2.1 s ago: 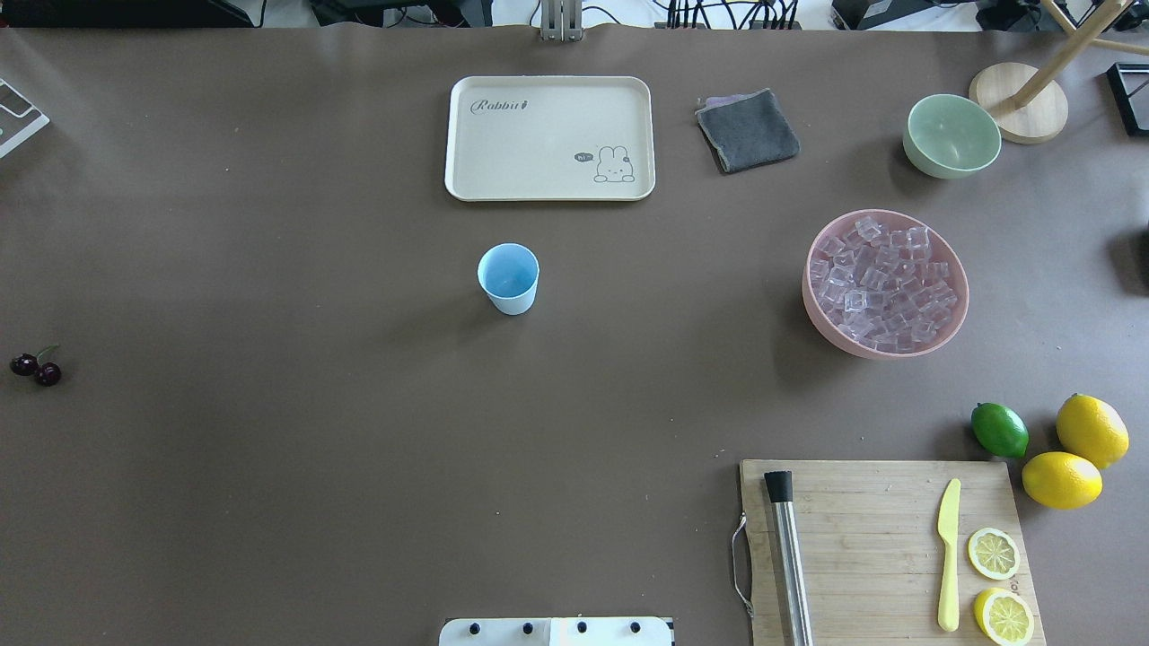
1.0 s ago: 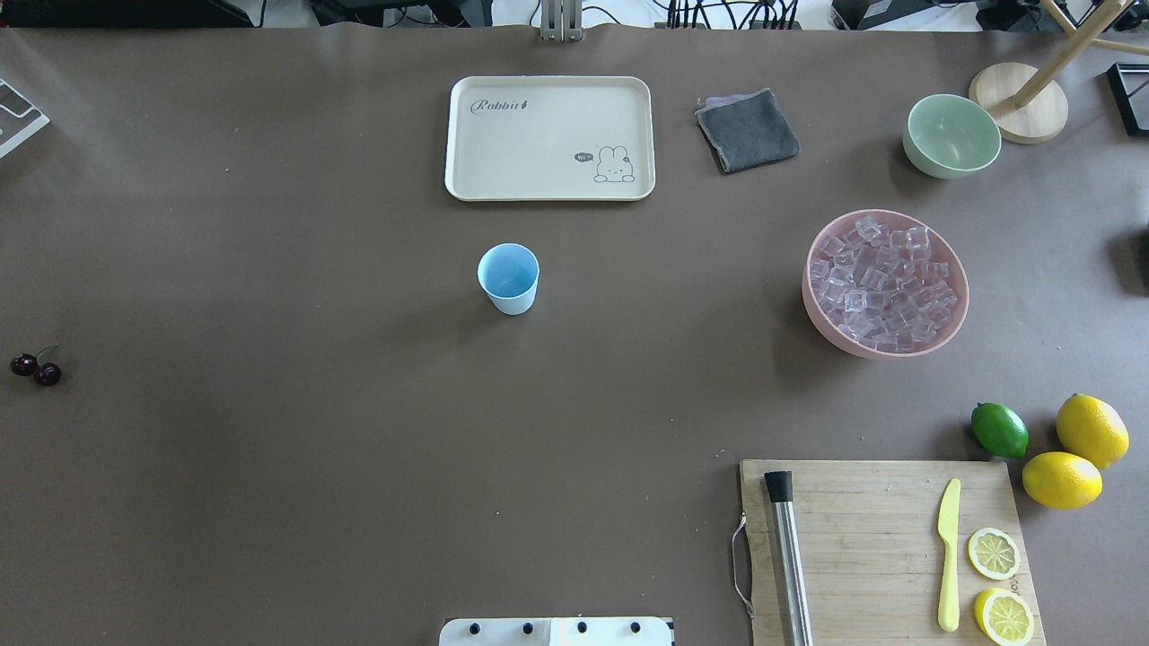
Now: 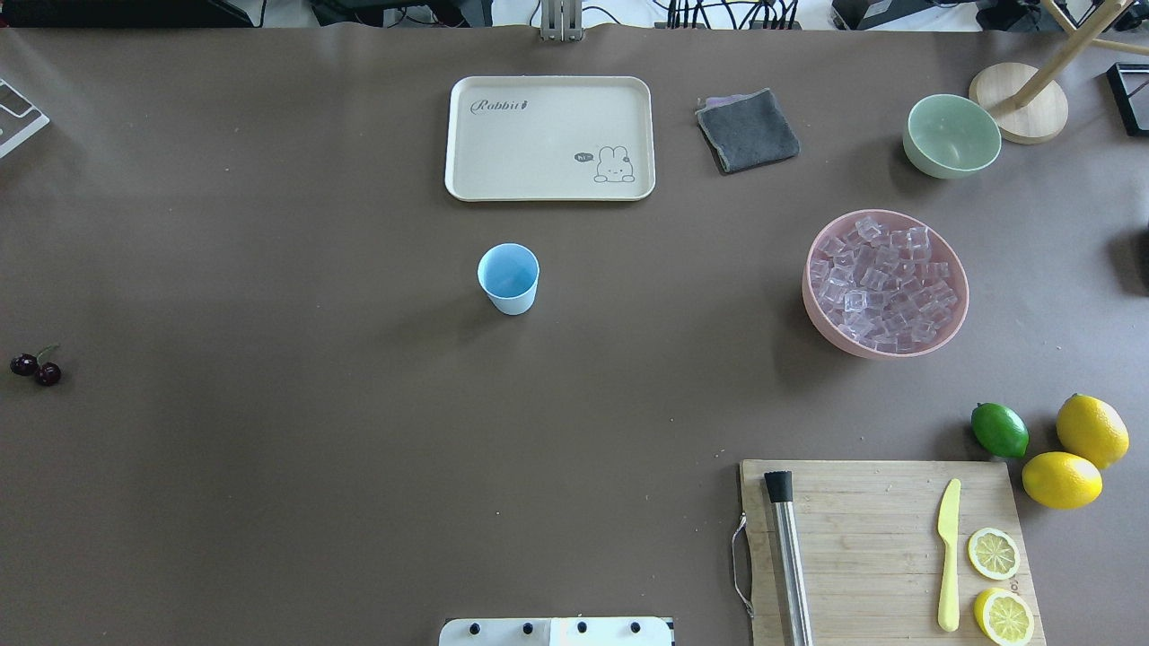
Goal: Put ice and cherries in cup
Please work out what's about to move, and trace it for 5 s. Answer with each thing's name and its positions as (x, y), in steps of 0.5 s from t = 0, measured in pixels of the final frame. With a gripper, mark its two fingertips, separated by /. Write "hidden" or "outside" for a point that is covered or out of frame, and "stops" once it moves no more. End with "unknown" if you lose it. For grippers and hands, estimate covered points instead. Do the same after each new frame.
clear ice cube: (851, 301) (851, 301) (851, 301) (851, 301) (851, 301) (851, 301) (850, 304) (849, 307) (848, 311) (866, 278) (841, 230)
robot's right gripper: outside (1062, 147)/(1127, 139) (902, 210)/(967, 201) (836, 268)/(897, 257) (826, 297)/(876, 286) (830, 307)/(880, 296) (834, 312)/(881, 303) (835, 317)/(878, 310) (835, 319)/(854, 317) (851, 276)/(871, 275) (836, 214)/(856, 214)

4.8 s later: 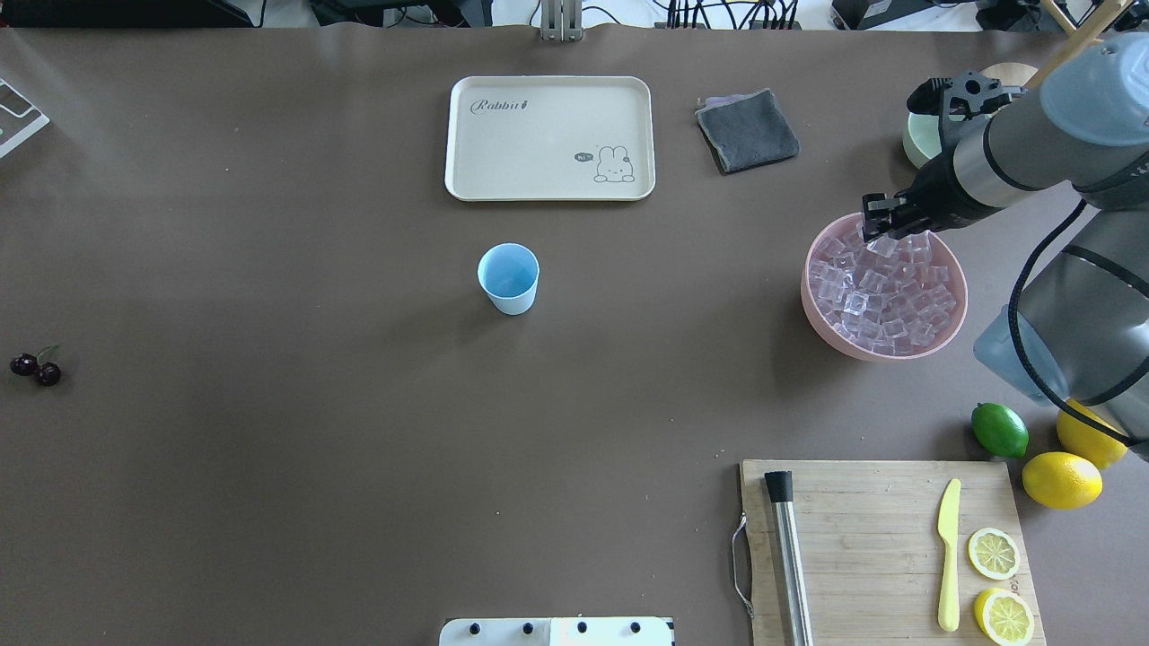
clear ice cube: (880, 242) (785, 213) (667, 248) (581, 257) (549, 246) hidden (510, 289) stops
robot's right gripper: (859, 238)/(879, 238) (771, 200)/(792, 203) (645, 238)/(666, 242) (569, 246)/(591, 250) (519, 218)/(539, 221) (498, 223)/(518, 226) (484, 229)/(526, 232) (532, 199)/(601, 204) (686, 170)/(752, 178) (789, 192)/(860, 195) (832, 243)/(902, 245)

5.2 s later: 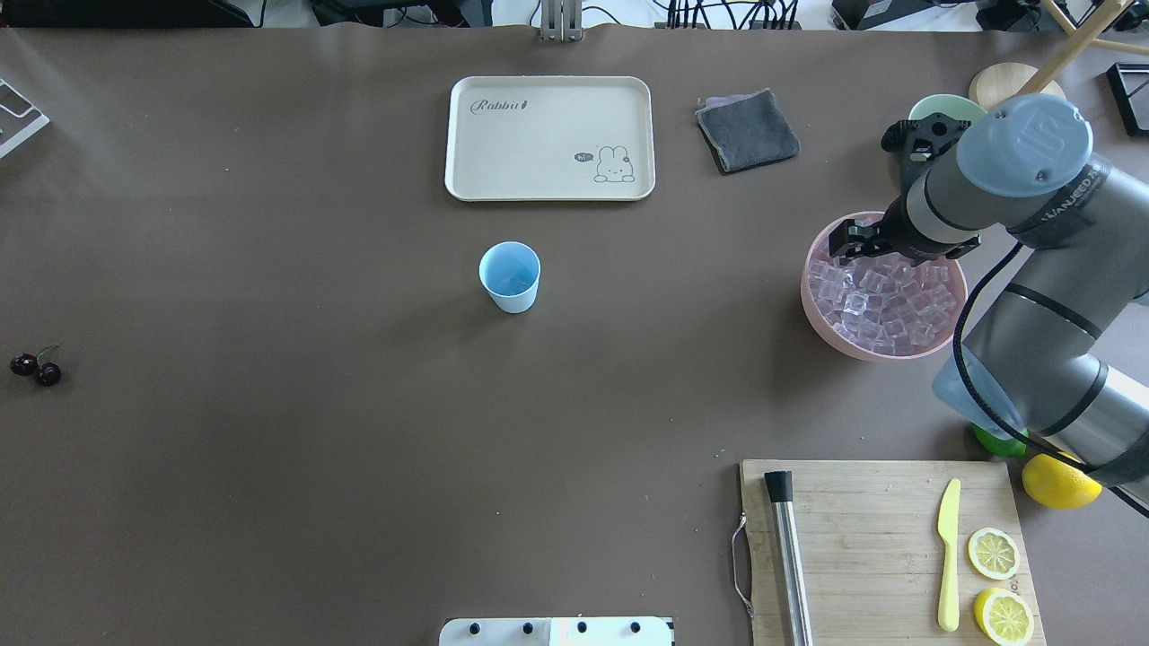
clear ice cube: (835, 293) (835, 293) (836, 293) (841, 301) (838, 288) (834, 229) (746, 190) (659, 188) hidden hidden hidden
robot's left gripper: outside outside outside outside outside outside outside outside/(16, 141) outside/(22, 142) outside/(23, 140) outside/(15, 150)
robot's right gripper: (836, 260)/(905, 261) (835, 289)/(874, 290) (829, 301)/(868, 302) (837, 306)/(874, 306) (838, 296)/(861, 297) (831, 232)/(856, 234) (732, 175)/(757, 180) (639, 189)/(664, 193) (569, 199)/(594, 202) (536, 219)/(560, 221) (516, 240)/(539, 241)

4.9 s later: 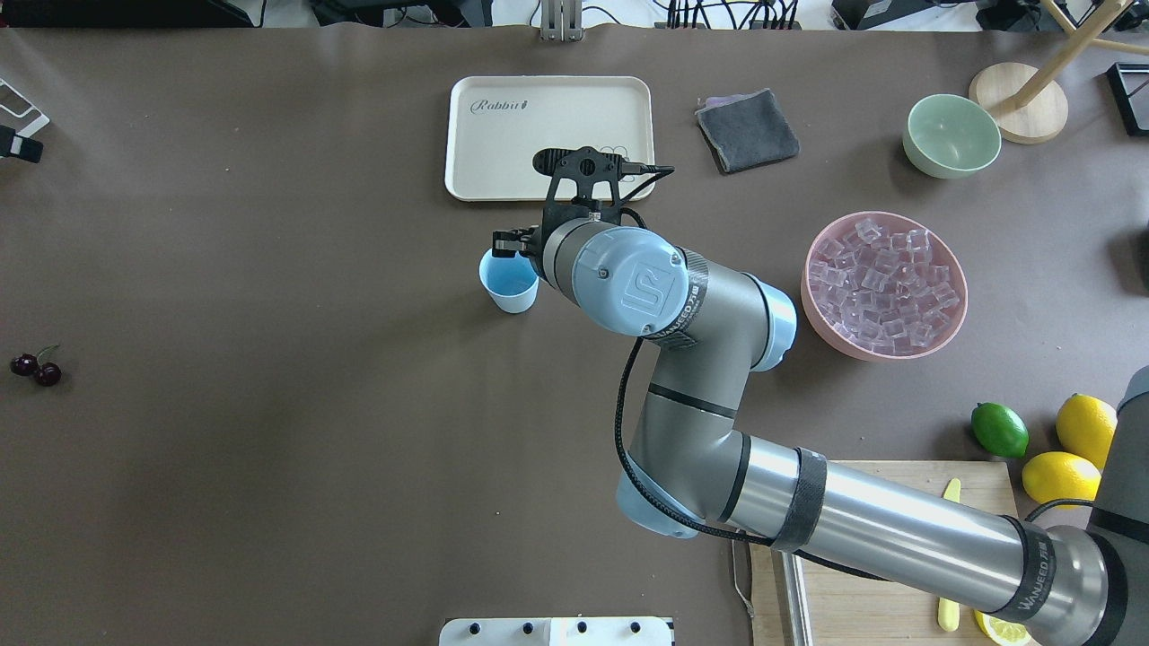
robot's right gripper: (518, 237)/(541, 239) (498, 254)/(522, 254) (477, 254)/(533, 255) (500, 235)/(572, 234) (621, 224)/(697, 221) (730, 228)/(805, 228) (806, 246)/(881, 246) (846, 282)/(920, 280) (855, 308)/(924, 306) (863, 323)/(906, 322) (874, 335)/(908, 335)

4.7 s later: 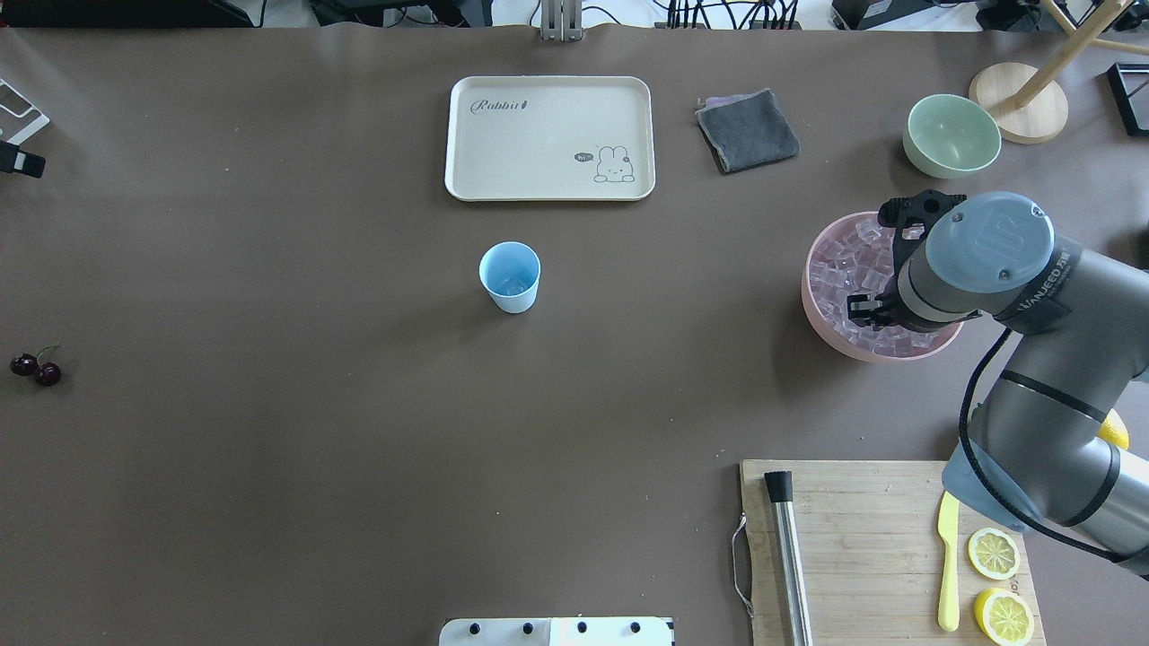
clear ice cube: (864, 328) (862, 322) (861, 315) (855, 291) (807, 222) (752, 183) hidden hidden hidden hidden hidden
robot's left gripper: outside/(18, 164) outside/(18, 158) outside/(28, 164) outside/(31, 165) outside/(48, 173) (6, 154)/(70, 177) (32, 159)/(95, 180) stops
robot's right gripper: (870, 327)/(902, 326) (873, 338)/(908, 337) (867, 336)/(889, 335) (868, 297)/(890, 297) (804, 215)/(826, 216) (704, 173)/(727, 174) (613, 182)/(636, 182) (549, 211)/(570, 211) (506, 224)/(527, 224) (484, 233)/(504, 232) (492, 252)/(513, 251)

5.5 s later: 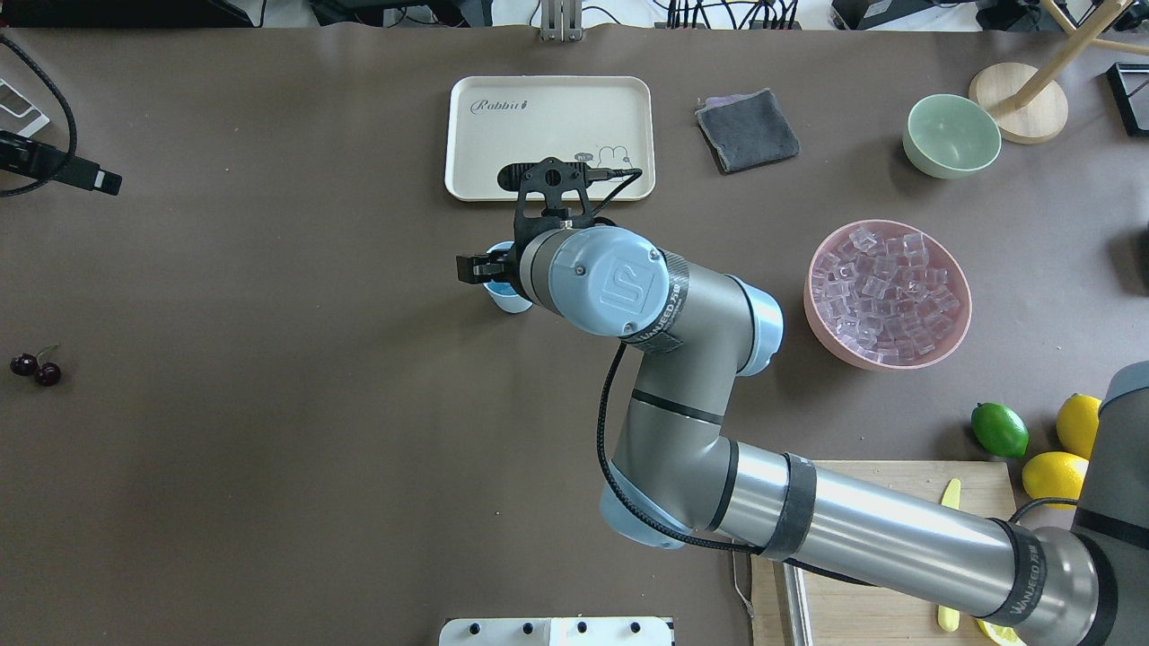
robot's left gripper: (34, 164)/(98, 183) (28, 166)/(92, 185) (17, 172)/(80, 191) outside/(12, 219) outside outside outside/(5, 330) outside/(12, 364) outside/(10, 373) outside/(9, 372) outside/(11, 374)
robot's right gripper: (478, 262)/(540, 258) (589, 198)/(660, 195) (799, 129)/(869, 120) (968, 134)/(1040, 121) (1104, 158)/outside (1126, 162)/outside (1135, 163)/outside (1146, 159)/outside outside stops

